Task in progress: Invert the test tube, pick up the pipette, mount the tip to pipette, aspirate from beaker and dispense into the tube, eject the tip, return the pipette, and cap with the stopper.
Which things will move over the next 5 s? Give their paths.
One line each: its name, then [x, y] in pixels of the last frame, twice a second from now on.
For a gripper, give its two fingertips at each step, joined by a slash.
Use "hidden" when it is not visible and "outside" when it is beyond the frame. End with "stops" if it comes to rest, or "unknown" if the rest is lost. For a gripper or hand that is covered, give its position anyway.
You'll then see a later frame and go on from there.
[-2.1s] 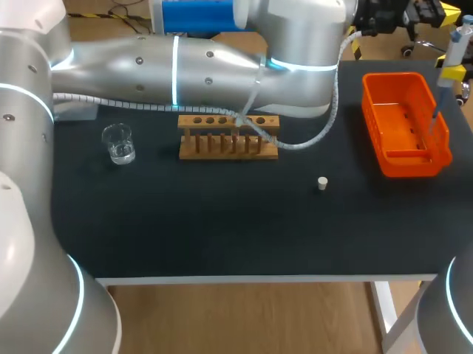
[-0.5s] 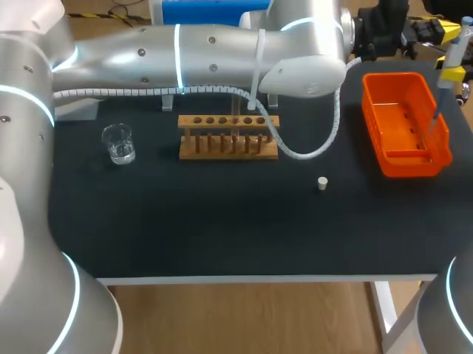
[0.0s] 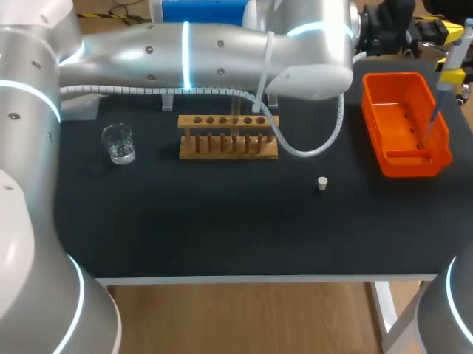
robot's left gripper: [463, 31]/[463, 31] [463, 35]/[463, 35] [463, 32]/[463, 32] [462, 10]/[465, 14] [437, 4]/[454, 21] [403, 26]/[424, 44] [390, 41]/[415, 59] [383, 48]/[406, 70] [353, 65]/[370, 91] [315, 78]/[329, 105] [293, 84]/[307, 111]

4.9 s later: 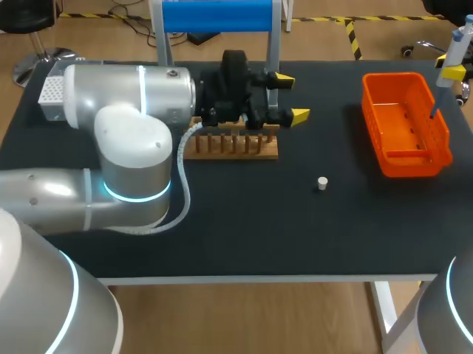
grey and blue pipette: [452, 64] [452, 64] [452, 64] [452, 64] [436, 77] [402, 93] [382, 100] [378, 101] [335, 107] [309, 108] [299, 107]
robot's left gripper: [296, 83]/[309, 110] [288, 77]/[301, 104] [290, 73]/[302, 102] stops
robot's right gripper: [439, 71]/[434, 64] [439, 71]/[434, 64] [439, 71]/[434, 64] [439, 71]/[434, 64] [425, 87]/[419, 79] [382, 110]/[376, 102] [366, 114]/[362, 106] [362, 115]/[357, 107] [320, 119]/[316, 111] [293, 120]/[291, 110] [283, 116]/[282, 107]

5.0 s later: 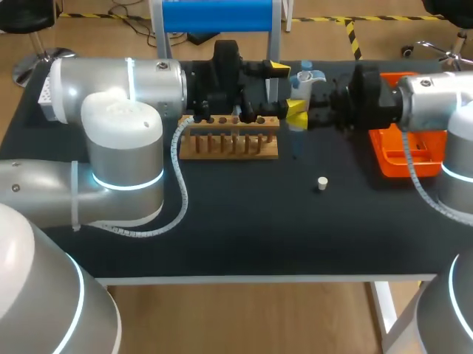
grey and blue pipette: [299, 107] [297, 103] [293, 99] [291, 98] [290, 98] [290, 98] [290, 98] [290, 98] [290, 98] [263, 100] [229, 103]
robot's left gripper: [291, 72]/[304, 101] [291, 72]/[304, 101] [291, 73]/[304, 100] [295, 81]/[300, 91] [296, 82]/[299, 90] [296, 82]/[299, 90] [296, 82]/[299, 90] [296, 82]/[299, 90] [296, 82]/[299, 90] [296, 82]/[299, 90] [245, 87]/[251, 94]
robot's right gripper: [283, 116]/[282, 107] [280, 111]/[279, 102] [275, 107]/[274, 99] [272, 107]/[272, 98] [274, 111]/[273, 96] [324, 106]/[322, 76] [322, 62]/[326, 35] [281, 37]/[288, 15] [266, 30]/[273, 10] stops

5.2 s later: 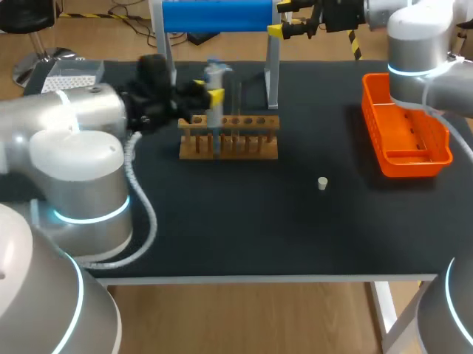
grey and blue pipette: [215, 104] [157, 65] [162, 32] [170, 25] [178, 25] hidden hidden [190, 31] stops
robot's left gripper: [212, 85]/[218, 90] [155, 49]/[163, 53] [158, 16]/[166, 18] [167, 8]/[175, 9] [176, 5]/[184, 6] [176, 9]/[185, 9] [179, 18]/[188, 18] [181, 19]/[190, 19] [181, 17]/[201, 17] [186, 10]/[218, 11] [195, 18]/[227, 25]

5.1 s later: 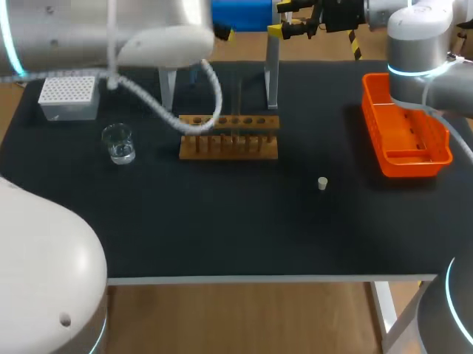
robot's left gripper: [198, 23]/[229, 33] [195, 50]/[216, 72] [197, 62]/[215, 86] [209, 67]/[226, 92] [214, 66]/[231, 91] [213, 64]/[227, 90] [211, 62]/[223, 88] [219, 69]/[224, 94] [226, 77]/[229, 99] [225, 84]/[233, 108] [220, 75]/[227, 98]

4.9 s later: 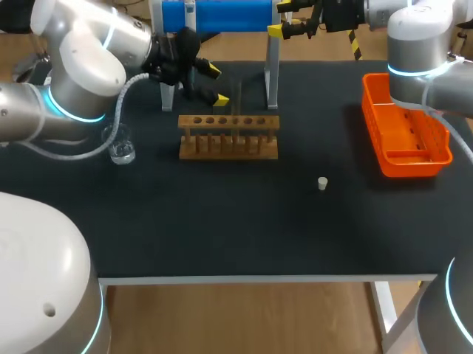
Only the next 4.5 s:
robot's left gripper: [220, 76]/[227, 100] [227, 76]/[235, 100] [236, 84]/[244, 106] stops
robot's right gripper: [266, 30]/[273, 10] [266, 30]/[273, 10] [266, 30]/[273, 10] [266, 30]/[273, 10] [266, 30]/[273, 10] [283, 38]/[289, 16] [351, 96]/[359, 74] [373, 120]/[381, 96] [373, 150]/[380, 124] [356, 177]/[365, 152]

